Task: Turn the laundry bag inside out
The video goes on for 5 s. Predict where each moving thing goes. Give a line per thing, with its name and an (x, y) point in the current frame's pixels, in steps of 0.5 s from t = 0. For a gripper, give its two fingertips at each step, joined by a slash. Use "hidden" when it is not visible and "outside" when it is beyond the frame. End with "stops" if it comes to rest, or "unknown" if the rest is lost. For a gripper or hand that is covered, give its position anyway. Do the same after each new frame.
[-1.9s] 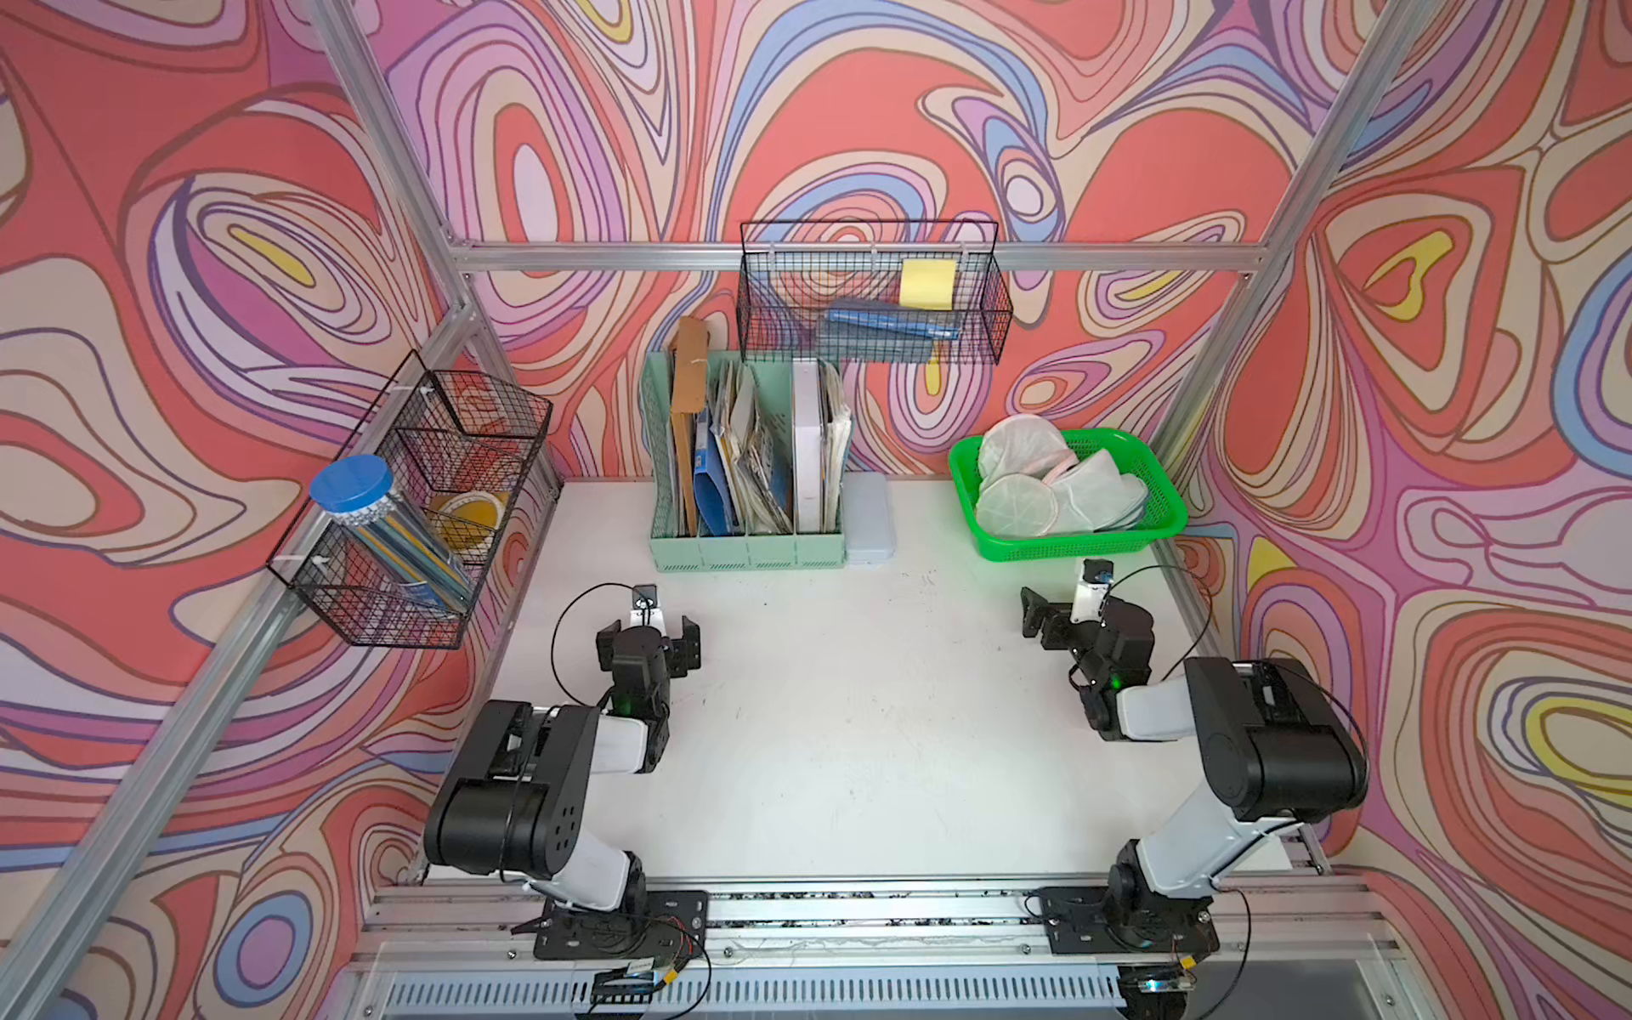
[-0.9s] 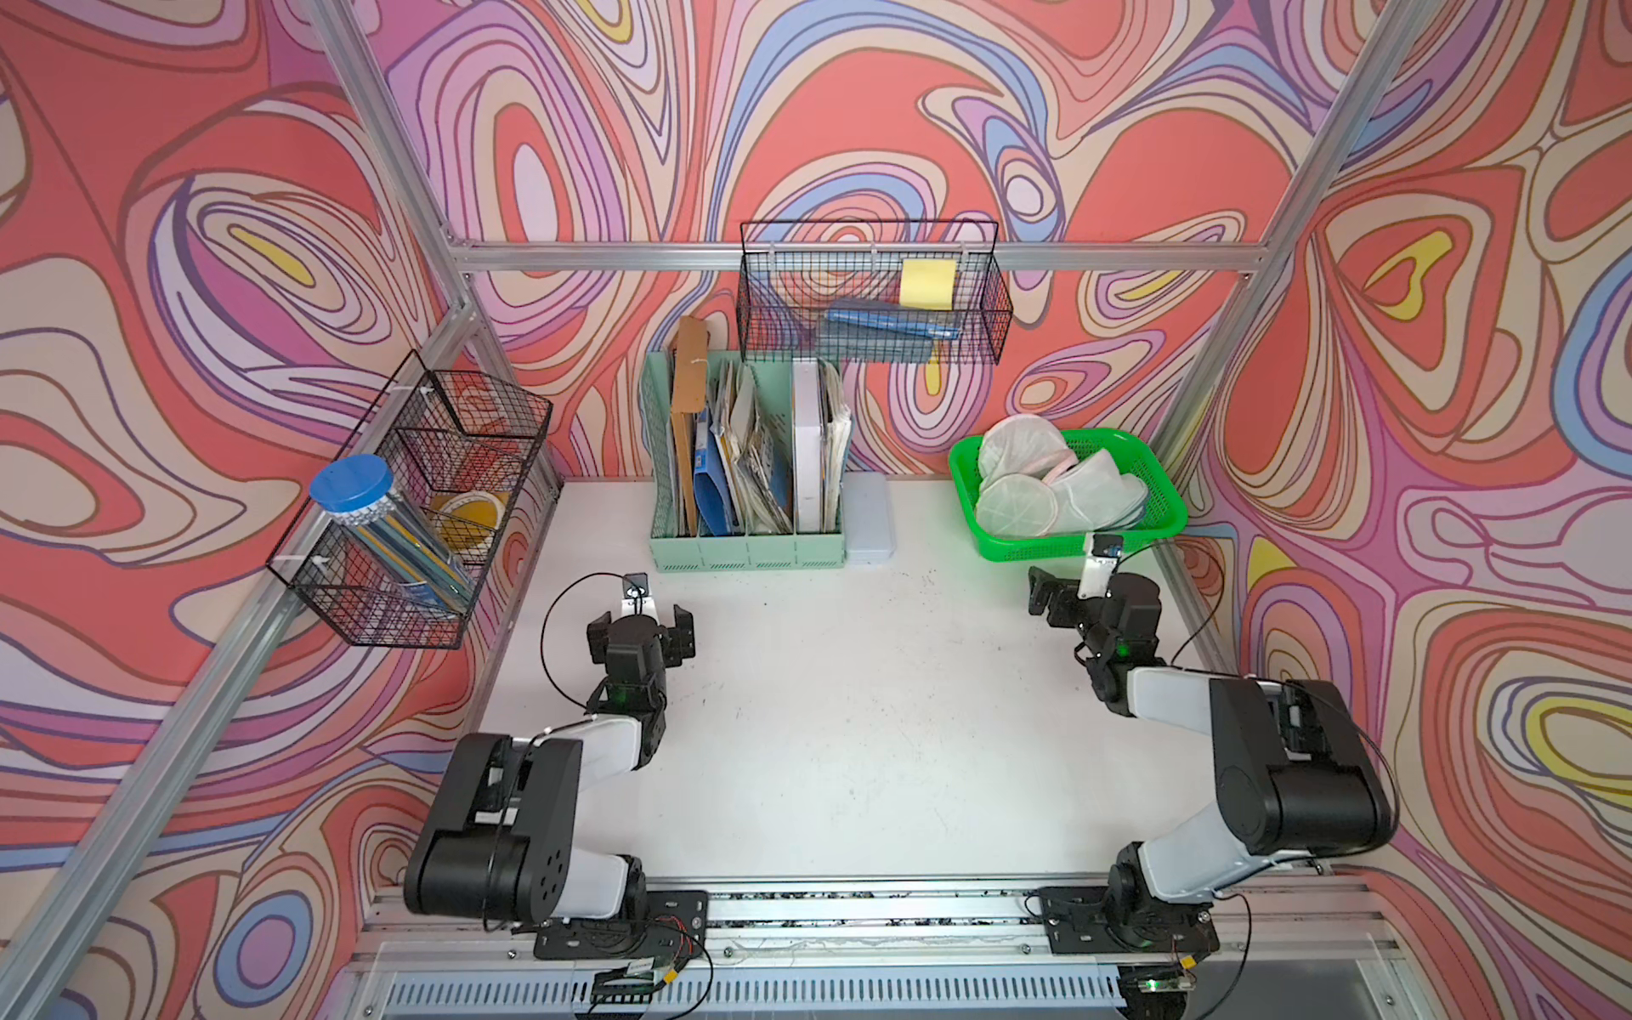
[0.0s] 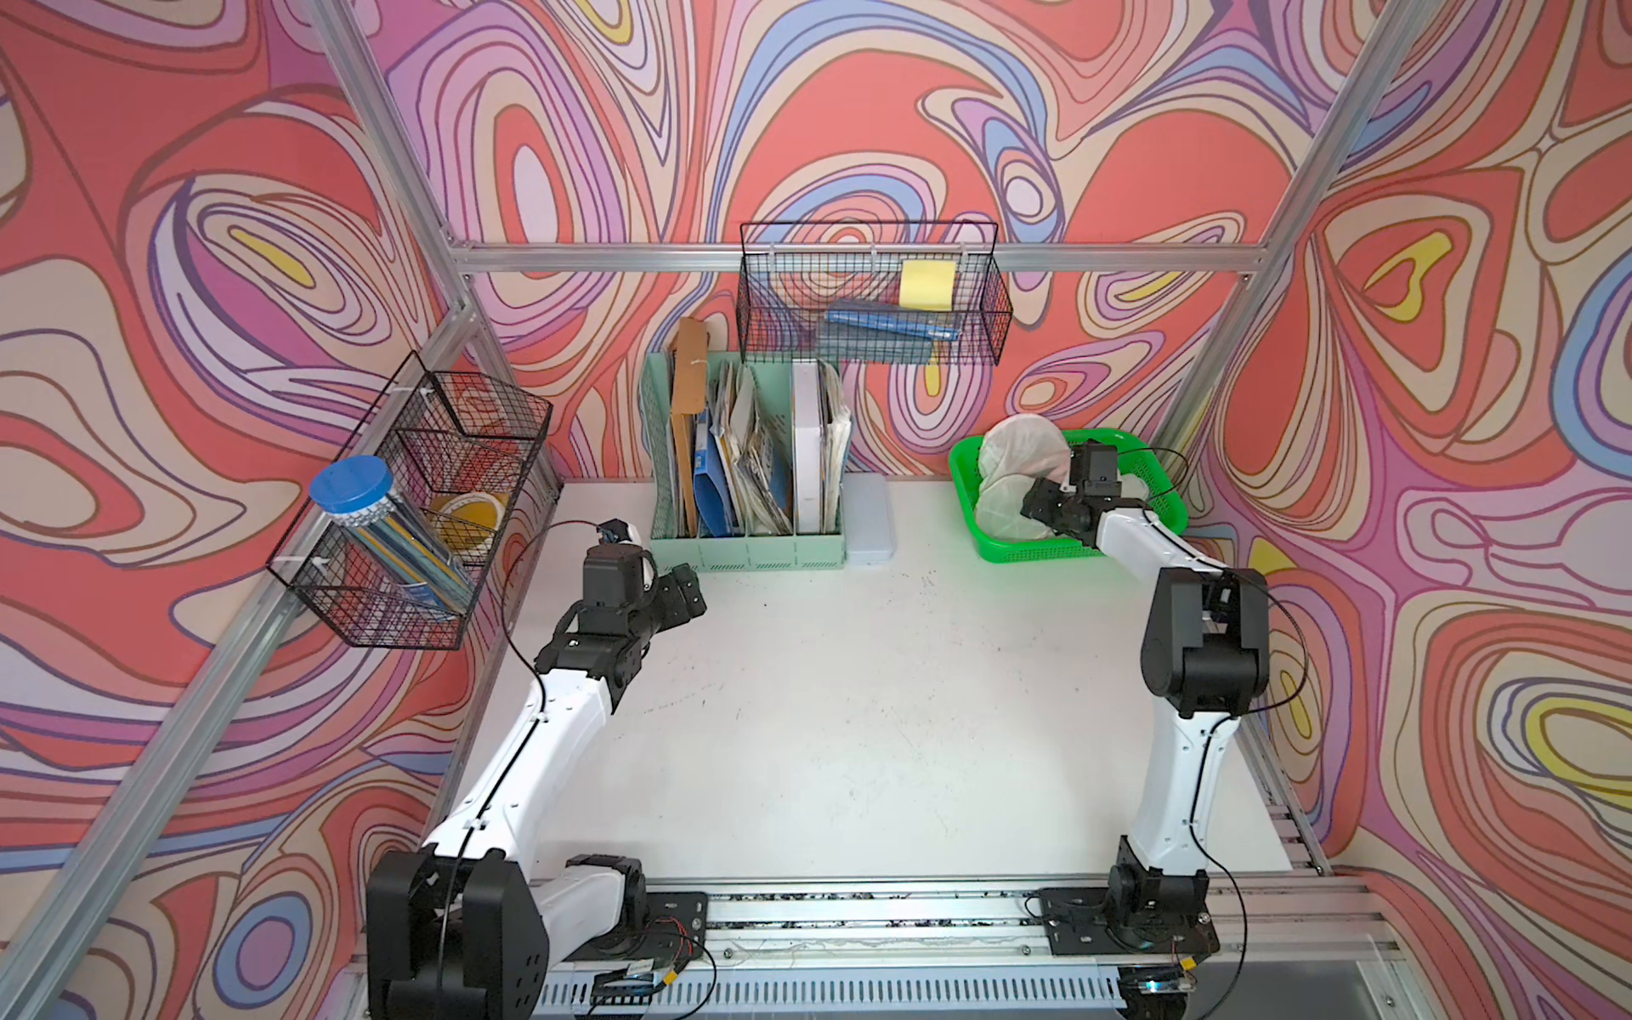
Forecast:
white mesh laundry bag with pink trim: (1020, 477) (1023, 469) (1056, 411) (1009, 547) (960, 634) (928, 653) (928, 653) (932, 653) (914, 671) (887, 697) (875, 708)
robot's left gripper: (643, 595)/(695, 577) (642, 597)/(694, 578) (664, 580)/(715, 564) (689, 582)/(739, 571) (689, 600)/(740, 589) (698, 612)/(744, 603) (776, 645)/(814, 645) (899, 681)/(933, 695) (898, 644)/(931, 645) (899, 644)/(925, 627) (904, 640)/(929, 621)
robot's right gripper: (1028, 497)/(1062, 512) (1049, 470)/(1053, 472) (1121, 387)/(1125, 388) (1064, 543)/(1068, 544) (957, 601)/(982, 611) (797, 559)/(832, 569) (927, 565)/(963, 573) (972, 589)/(994, 593) (957, 606)/(960, 607) (923, 633)/(926, 634) (922, 633)/(925, 634)

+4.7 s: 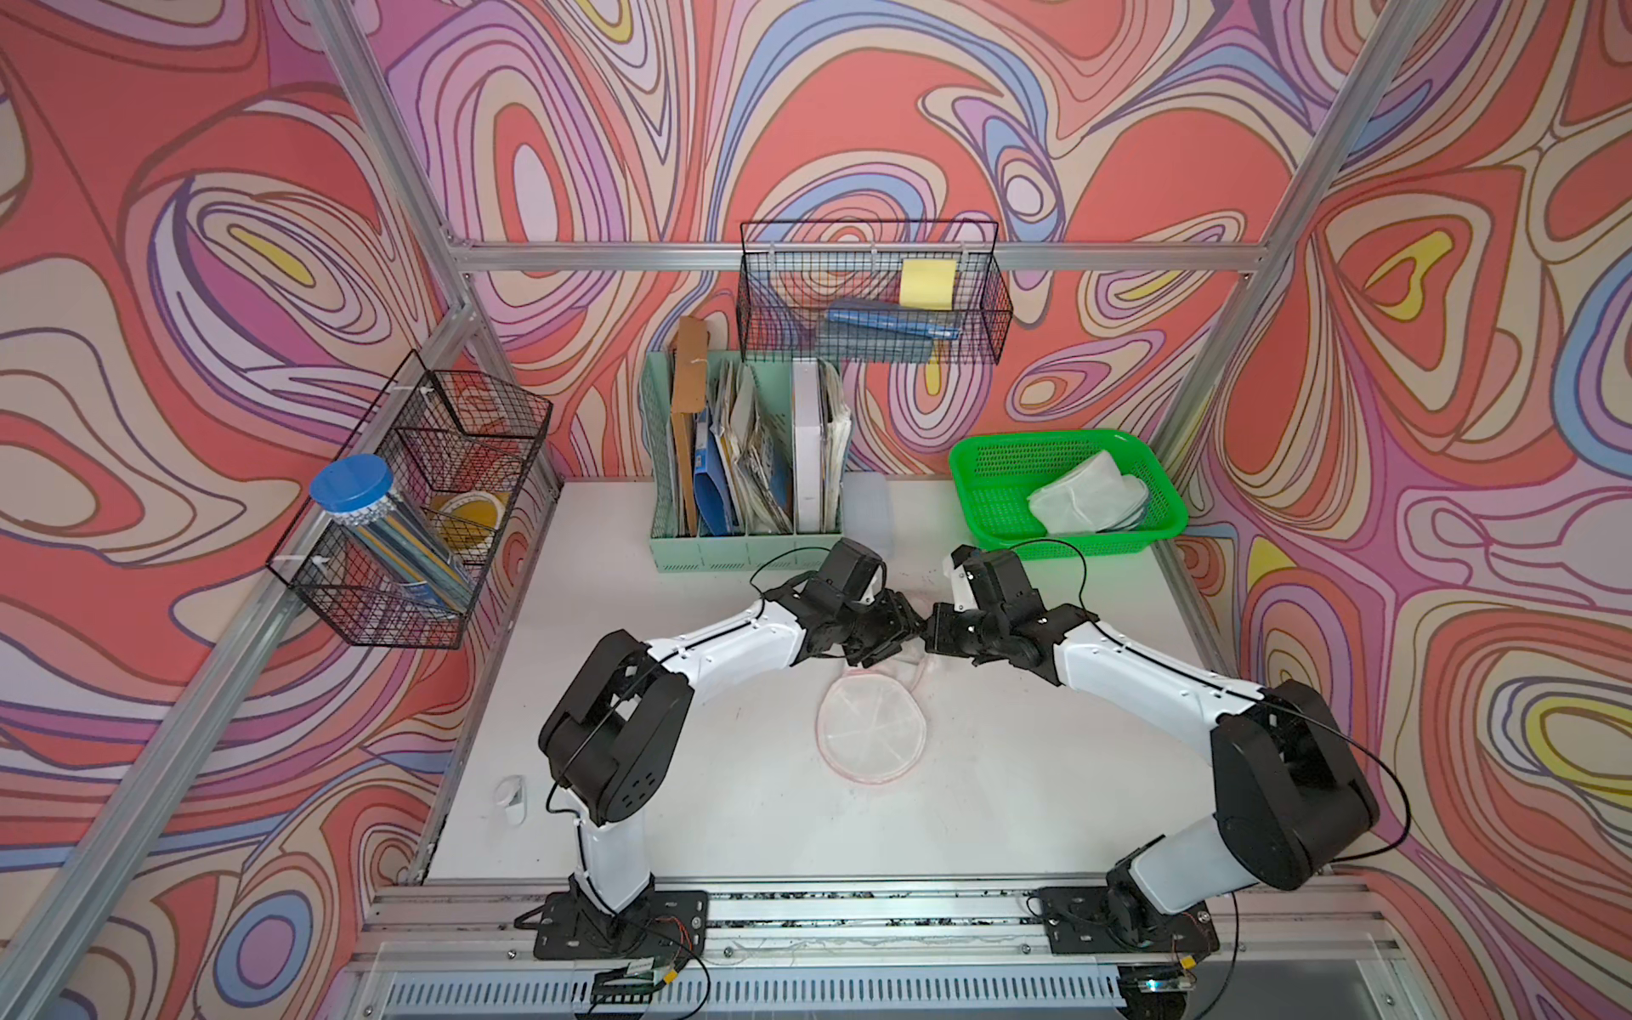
white mesh laundry bag with pink trim: (877, 706) (873, 709) (870, 711) (871, 713) (865, 717) (889, 678) (897, 643) (849, 678) stops
robot's left gripper: (903, 648)/(929, 630) (909, 631)/(933, 614) (929, 620)/(929, 620) (928, 625)/(929, 625) (927, 626)/(927, 626) (935, 614)/(936, 614) (900, 568)/(901, 567) (889, 616)/(890, 616) (882, 623)/(883, 623) (887, 628)/(888, 628) (931, 626)/(931, 626)
robot's right gripper: (919, 631)/(922, 631) (915, 636)/(918, 637) (909, 639)/(920, 640) (956, 615)/(983, 627) (941, 652)/(961, 670) (959, 627)/(961, 629) (960, 585)/(962, 586) (897, 630)/(900, 631) (892, 630)/(910, 640) (887, 654)/(889, 655) (875, 662)/(876, 664)

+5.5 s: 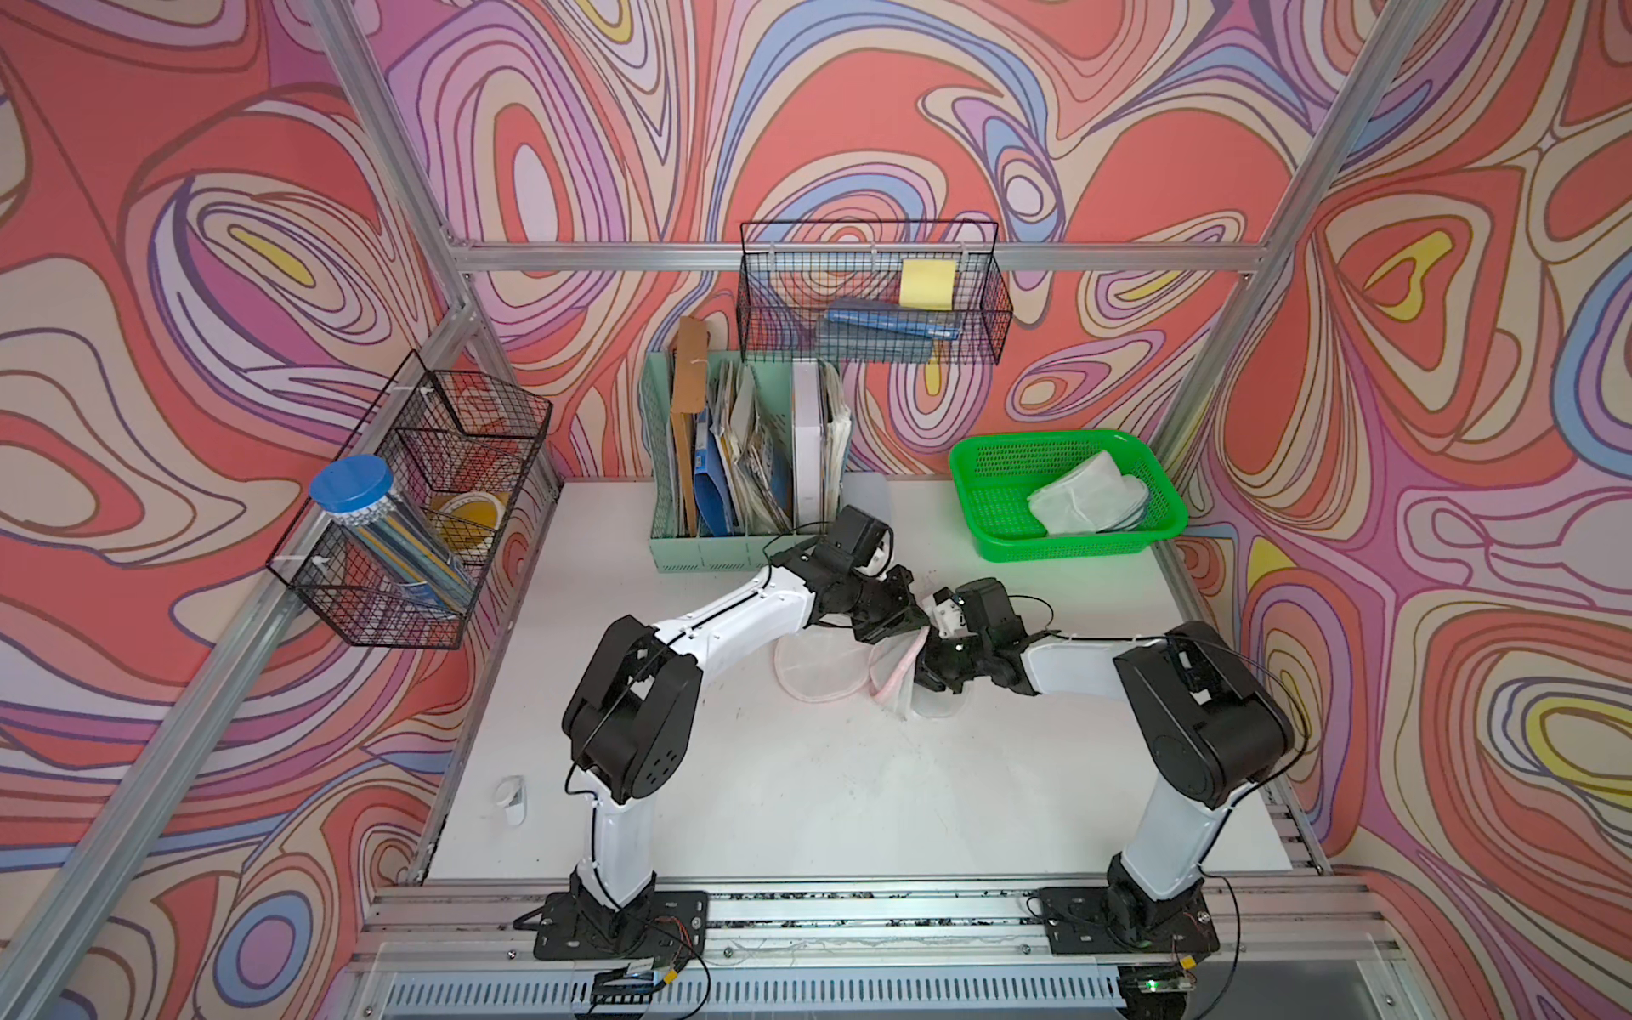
white mesh laundry bag with pink trim: (857, 668) (882, 668) (881, 668) (886, 667) (893, 666) (893, 666) (893, 666) (895, 666) (895, 665) (892, 661) (882, 657)
robot's left gripper: (927, 623)/(928, 623) (921, 630)/(922, 630) (930, 631)/(930, 631) (936, 638)/(937, 638) (935, 639)/(936, 639) (935, 640)/(936, 640) (890, 646)/(906, 636) (891, 674)/(901, 667) (902, 681)/(913, 672) (916, 668)/(917, 668) (894, 640)/(895, 640)
robot's right gripper: (885, 660)/(896, 669) (927, 640)/(954, 653) (913, 671)/(922, 677) (912, 666)/(937, 680) (944, 649)/(974, 660) (917, 666)/(930, 669) (926, 662)/(929, 663) (928, 662)/(931, 663) (929, 661)/(932, 662) (932, 661)/(935, 662) (958, 655)/(961, 656)

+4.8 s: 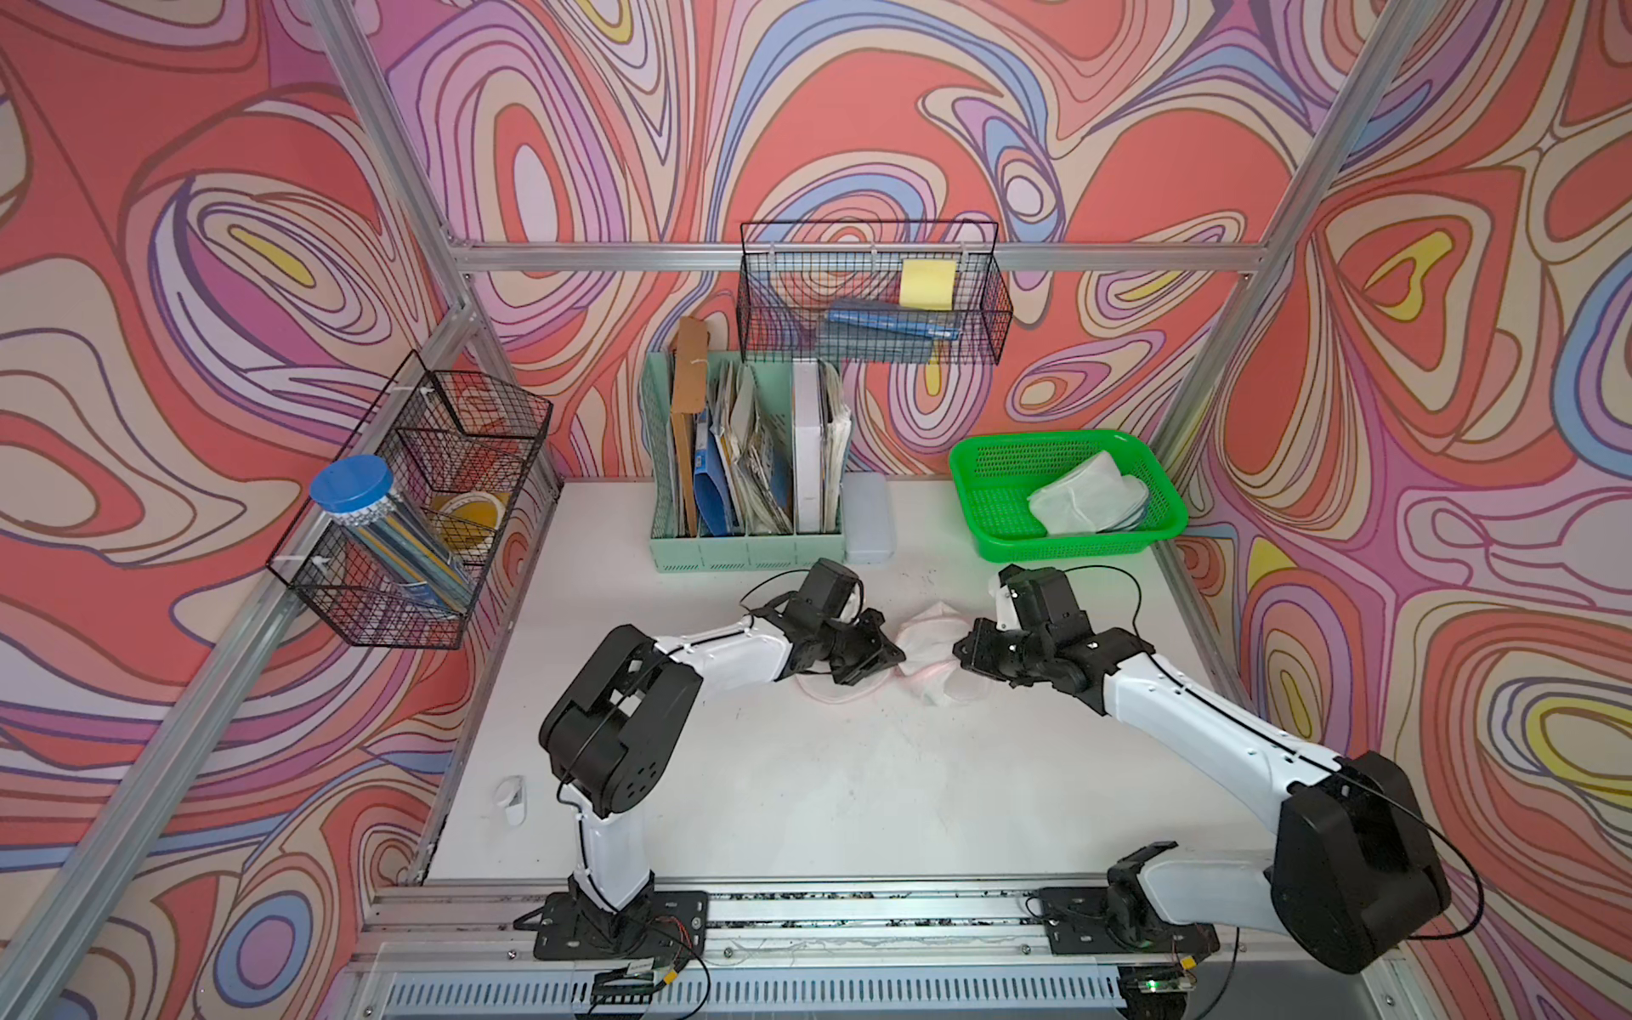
white mesh laundry bag with pink trim: (887, 658) (873, 656) (866, 660) (867, 666) (865, 669) (862, 650) (866, 631) (870, 619) (870, 617) (855, 617) (884, 585)
robot's left gripper: (901, 658)/(902, 657) (879, 627)/(880, 627) (875, 656)/(876, 655) (875, 660)/(876, 660) (874, 664)/(875, 663) (838, 634)/(839, 634) (848, 626)/(848, 626) (857, 617)/(858, 617) (859, 617)/(860, 617) (854, 574)/(855, 573) (887, 545)/(888, 545)
robot's right gripper: (958, 649)/(961, 650) (949, 651)/(976, 659) (903, 611)/(929, 606) (879, 635)/(887, 633) (898, 616)/(900, 616) (939, 633)/(942, 634) (926, 599)/(965, 615) (891, 631)/(919, 652) (891, 643)/(893, 645) (903, 657)/(906, 659) (972, 588)/(976, 589)

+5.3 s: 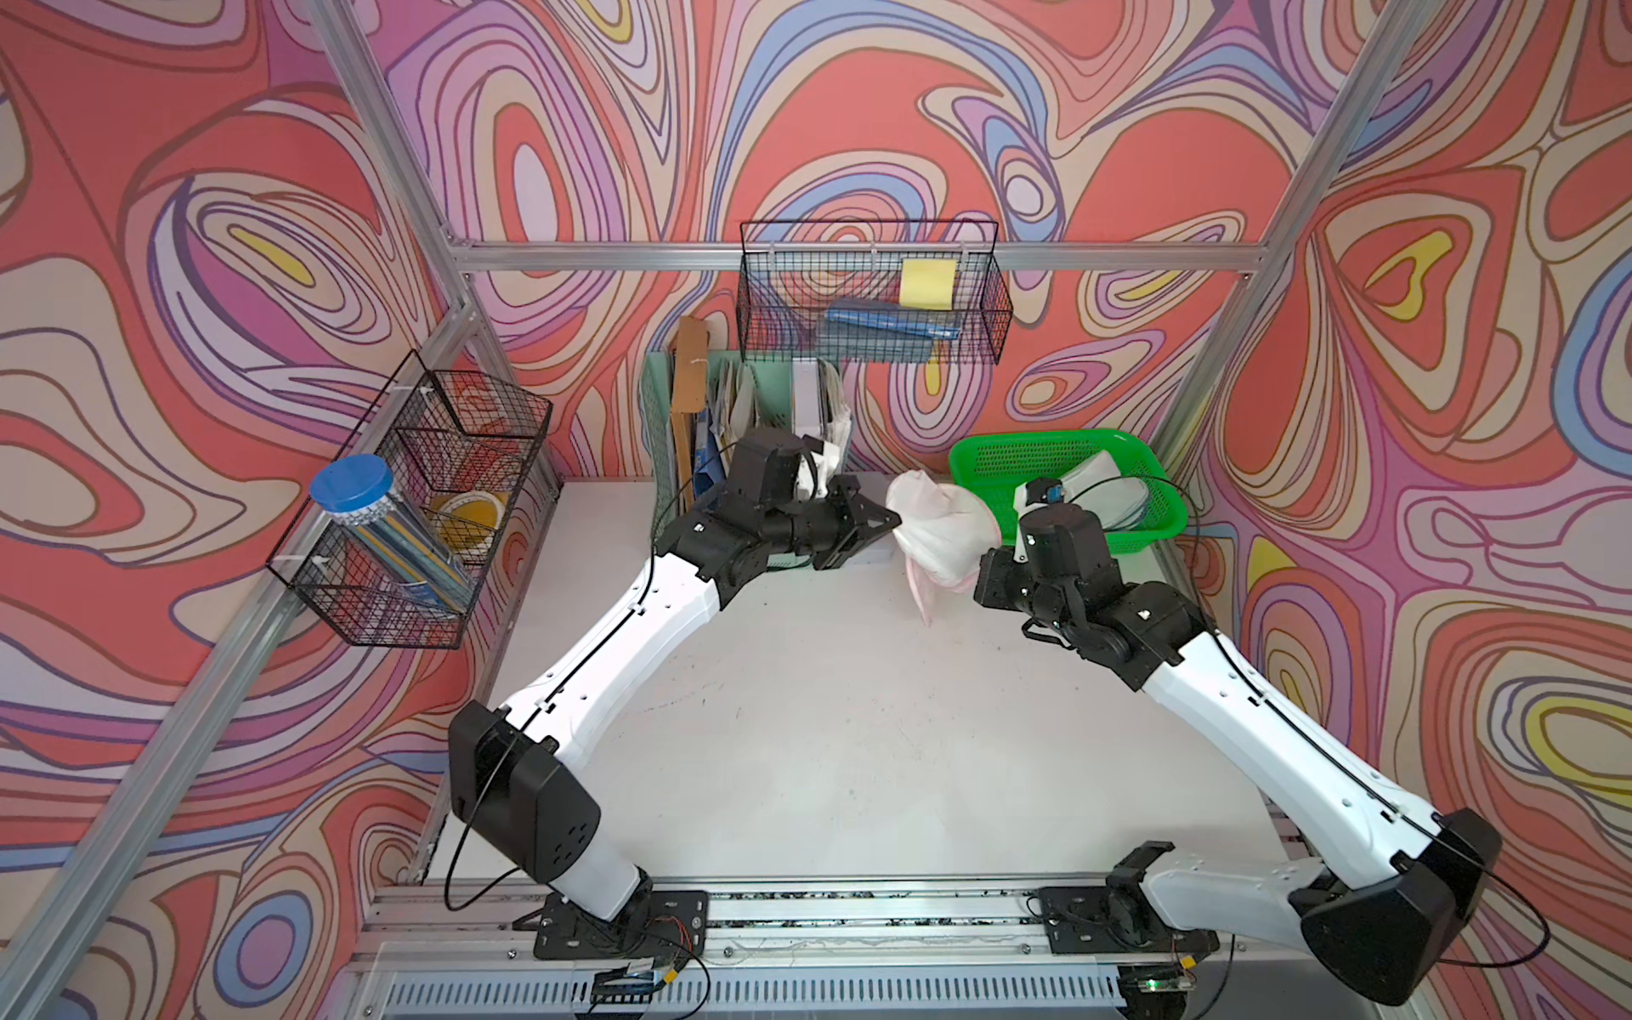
white mesh laundry bag with pink trim: (941, 538) (854, 631) (828, 629) (898, 571) (815, 604) (827, 593) (826, 610) (780, 641) (764, 650) (784, 636) (818, 602)
robot's left gripper: (897, 524)/(897, 524) (825, 604)/(825, 603) (814, 557)/(815, 557) (894, 512)/(894, 512) (791, 566)/(791, 566) (822, 510)/(822, 509) (780, 552)/(781, 551) (757, 601)/(757, 600) (755, 602)/(756, 602) (741, 614)/(742, 613) (722, 635)/(723, 634)
robot's right gripper: (984, 562)/(988, 563) (909, 631)/(951, 635) (897, 632)/(935, 643) (959, 587)/(999, 605) (927, 618)/(966, 633) (906, 619)/(946, 632) (922, 601)/(964, 615) (866, 654)/(901, 662) (798, 644)/(829, 653) (832, 640)/(835, 641) (907, 576)/(911, 576)

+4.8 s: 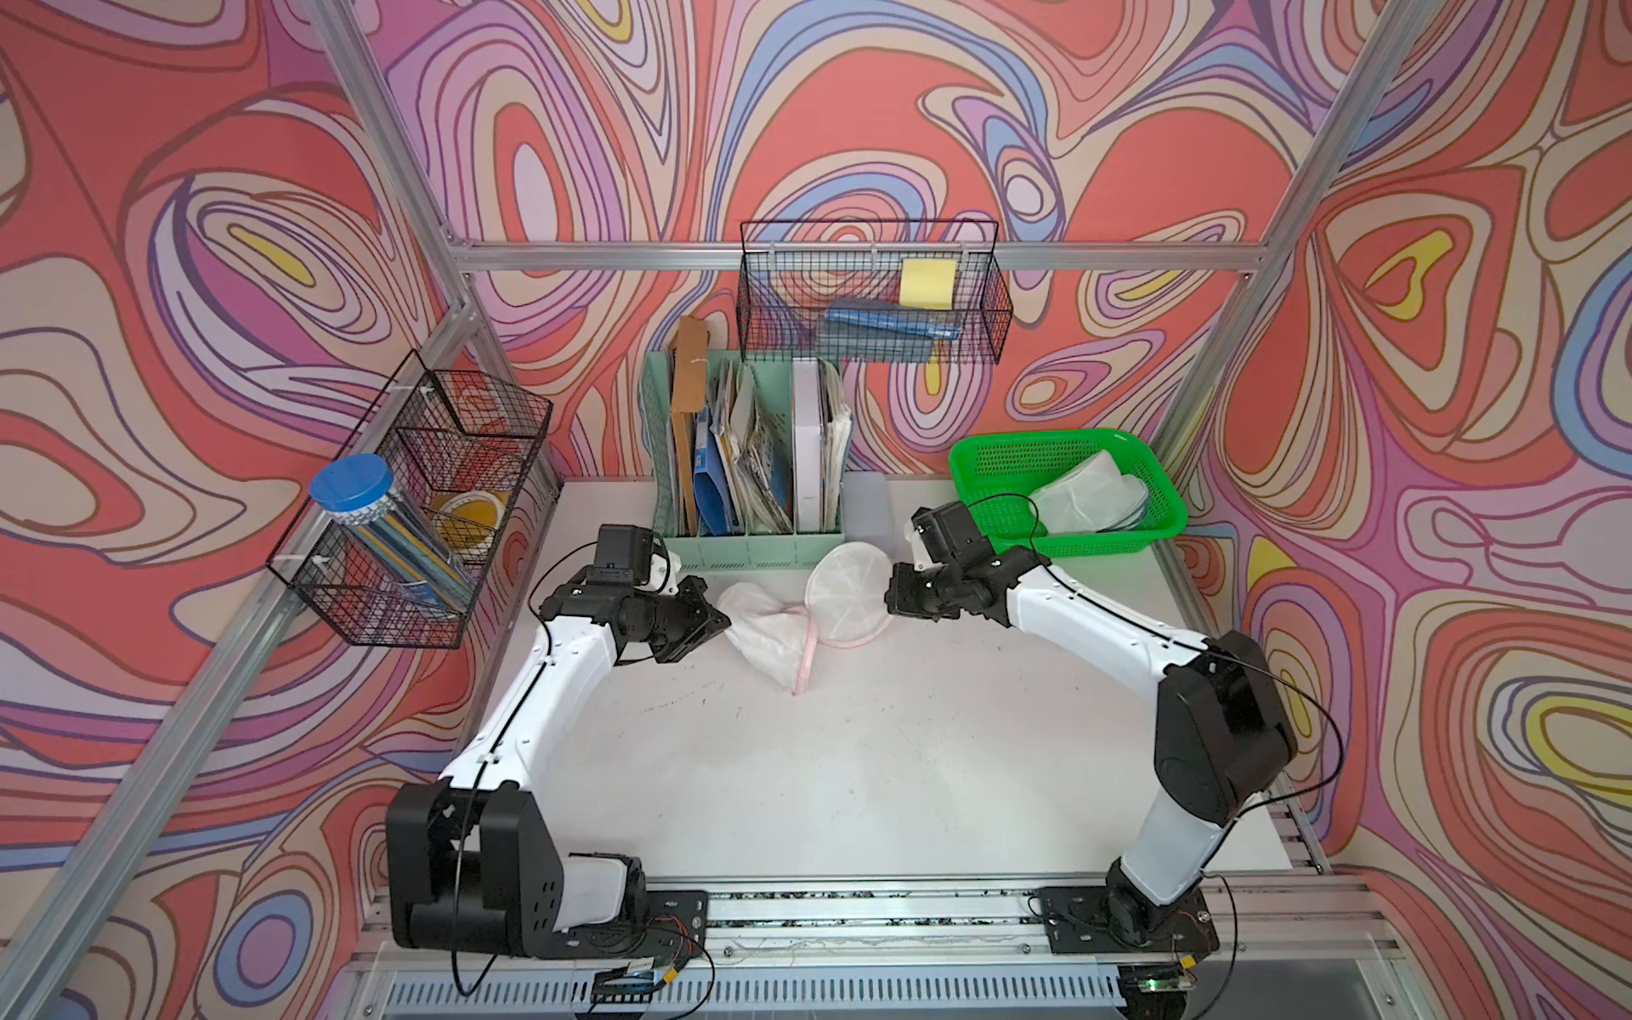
white mesh laundry bag with pink trim: (811, 615) (829, 584) (852, 607) (844, 602) (850, 604) (844, 613) (862, 580) (861, 579) (853, 590) stops
robot's left gripper: (727, 624)/(728, 623) (735, 648)/(736, 647) (732, 668)/(733, 668) (732, 673)/(754, 662) (818, 648)/(826, 646) (834, 651)/(840, 648) (822, 648)/(830, 645) (814, 647)/(840, 636) (821, 621)/(844, 602) (824, 600)/(834, 574) (829, 592)/(836, 570)
robot's right gripper: (888, 598)/(891, 599) (919, 536)/(923, 536) (964, 558)/(968, 558) (926, 552)/(929, 552) (922, 558)/(926, 559) (922, 573)/(926, 574) (942, 525)/(945, 526) (946, 537)/(949, 538) (936, 543)/(939, 542) (930, 547)/(934, 545) (925, 554)/(928, 553)

